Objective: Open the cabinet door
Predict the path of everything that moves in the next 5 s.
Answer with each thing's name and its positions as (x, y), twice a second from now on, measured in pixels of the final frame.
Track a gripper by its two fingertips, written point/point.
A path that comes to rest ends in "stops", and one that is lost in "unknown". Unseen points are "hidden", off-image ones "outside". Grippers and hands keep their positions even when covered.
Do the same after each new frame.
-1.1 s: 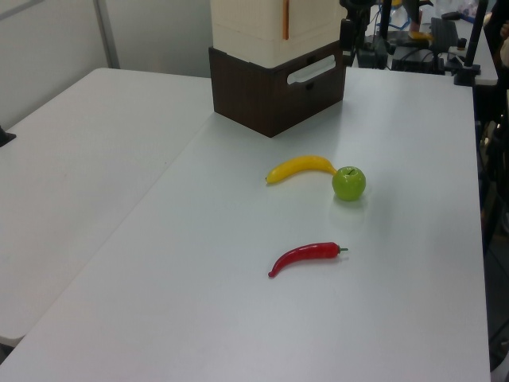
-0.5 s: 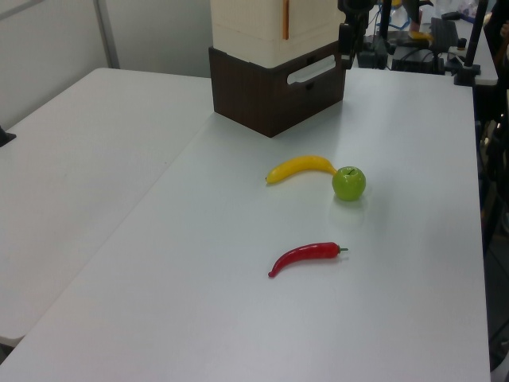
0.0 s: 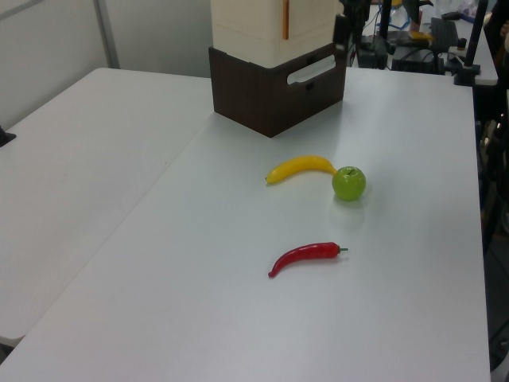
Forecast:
gripper: (357, 44)/(343, 59) (341, 21)/(321, 32) (322, 12)/(298, 21) (309, 12)/(287, 19) (304, 13)/(284, 21) (298, 17)/(286, 22) (293, 20)/(287, 23) (291, 21)/(288, 23) (295, 23)/(292, 24) (305, 28)/(299, 31) (328, 13)/(304, 23)

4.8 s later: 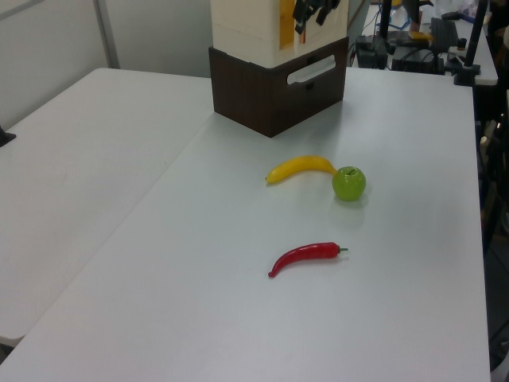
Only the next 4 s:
cream cabinet door with orange handle: (319, 22) (321, 22) (322, 22) (327, 23) (338, 23) (356, 23) (369, 22) (383, 20) (391, 16)
gripper: (318, 24)/(300, 32) outside/(305, 4) outside outside outside/(296, 3) (341, 5)/(319, 18) (359, 21)/(337, 32) (376, 20)/(355, 30) (363, 29)/(344, 39)

